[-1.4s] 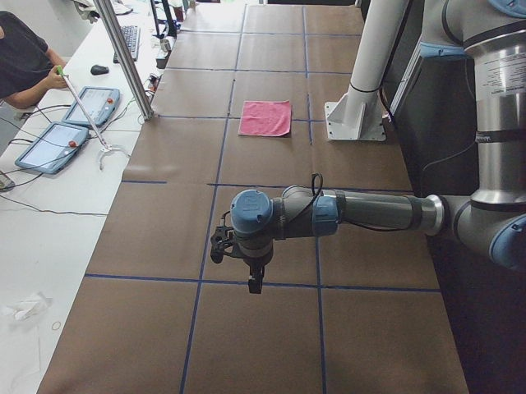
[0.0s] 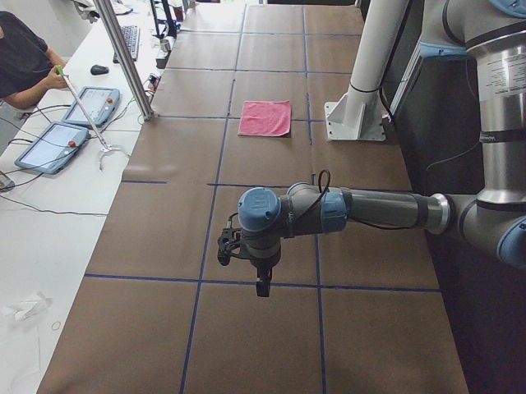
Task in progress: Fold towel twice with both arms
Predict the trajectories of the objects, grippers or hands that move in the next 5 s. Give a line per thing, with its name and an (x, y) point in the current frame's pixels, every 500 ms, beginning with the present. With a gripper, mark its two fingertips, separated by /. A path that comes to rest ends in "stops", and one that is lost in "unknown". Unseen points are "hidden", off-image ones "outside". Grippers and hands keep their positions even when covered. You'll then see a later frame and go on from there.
robot's left gripper: (266, 290)/(269, 259) (266, 289)/(269, 258) (261, 265)/(264, 235) (256, 232)/(256, 206) (256, 186)/(251, 164) (265, 156)/(258, 138) (269, 147)/(261, 131) (270, 146)/(262, 130) (272, 145)/(264, 129) (281, 141)/(273, 125) (292, 139)/(284, 127)
robot's right gripper: (279, 1)/outside (278, 1)/outside (274, 14)/(273, 9) (271, 38)/(273, 34) (279, 75)/(283, 69) (287, 95)/(293, 87) (285, 102)/(292, 94) (285, 105)/(291, 99) (288, 103)/(289, 103) stops

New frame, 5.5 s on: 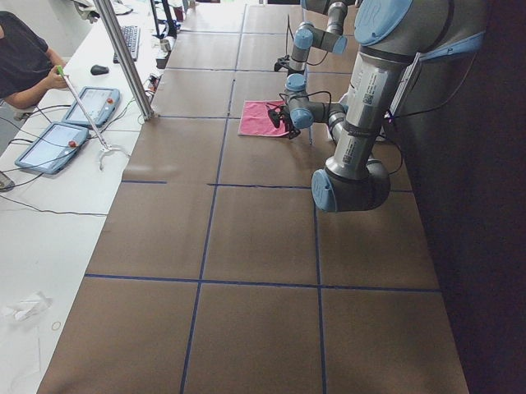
robot's left gripper: (291, 139)/(287, 132) (289, 135)/(288, 134) (289, 131)/(289, 131) (290, 122)/(290, 122) (282, 120)/(282, 119) (268, 122)/(268, 121) (261, 125)/(261, 125) (254, 123)/(254, 123) (250, 125)/(250, 125) (250, 126)/(248, 124) (256, 126)/(250, 116)
robot's right gripper: (289, 101)/(289, 101) (289, 100)/(289, 100) (289, 99)/(289, 99) (291, 93)/(291, 93) (281, 89)/(281, 89) (265, 90)/(265, 90) (255, 93)/(255, 93) (250, 94)/(250, 94) (248, 95)/(248, 95) (245, 97)/(249, 95) (246, 89)/(254, 85)

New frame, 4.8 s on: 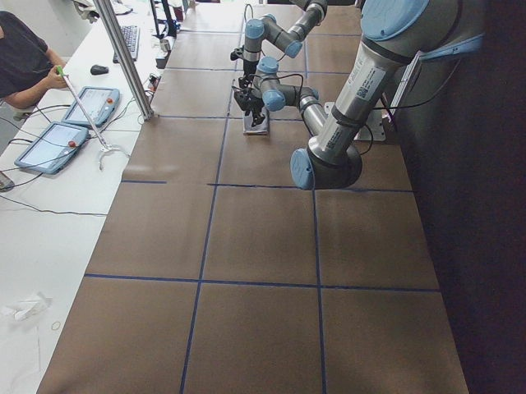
pink and grey towel: (256, 117) (256, 117) (256, 117) (256, 117) (256, 117) (255, 117) (254, 114) (252, 109) (253, 104) stops
robot's left gripper: (253, 127)/(247, 117) (265, 129)/(257, 120) (269, 132)/(261, 124) (270, 134)/(263, 126) (268, 132)/(265, 129) (265, 131)/(265, 130) (260, 114)/(260, 114) (255, 97)/(255, 97) (257, 90)/(257, 90) (255, 87)/(255, 87) (258, 86)/(254, 76)
robot's right gripper: (245, 94)/(252, 90) (246, 79)/(255, 74) (244, 68)/(255, 63) (245, 67)/(256, 61) (245, 67)/(256, 61) (245, 67)/(256, 61) (243, 59)/(254, 54) (244, 44)/(254, 39) (245, 40)/(255, 35) (247, 38)/(256, 34) (249, 37)/(258, 32)

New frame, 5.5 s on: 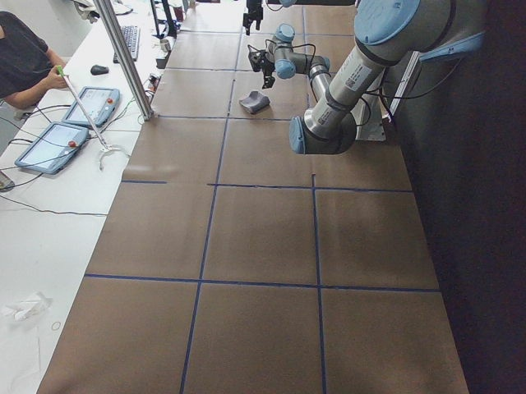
robot's left gripper: (263, 89)/(257, 73) (257, 106)/(254, 89) (252, 143)/(255, 126) (254, 192)/(262, 172) (256, 238)/(269, 215) (269, 280)/(277, 250) (271, 289)/(278, 259) (268, 294)/(275, 263) (262, 285)/(267, 254) (259, 282)/(263, 252) (259, 286)/(263, 255)
robot's right gripper: (248, 35)/(257, 30) (250, 28)/(256, 23) (255, 22)/(255, 15) (259, 15)/(257, 8) (263, 10)/(260, 4) (264, 10)/(262, 4) (268, 9)/(265, 3) (269, 10)/(266, 4) (270, 10)/(268, 4) stops

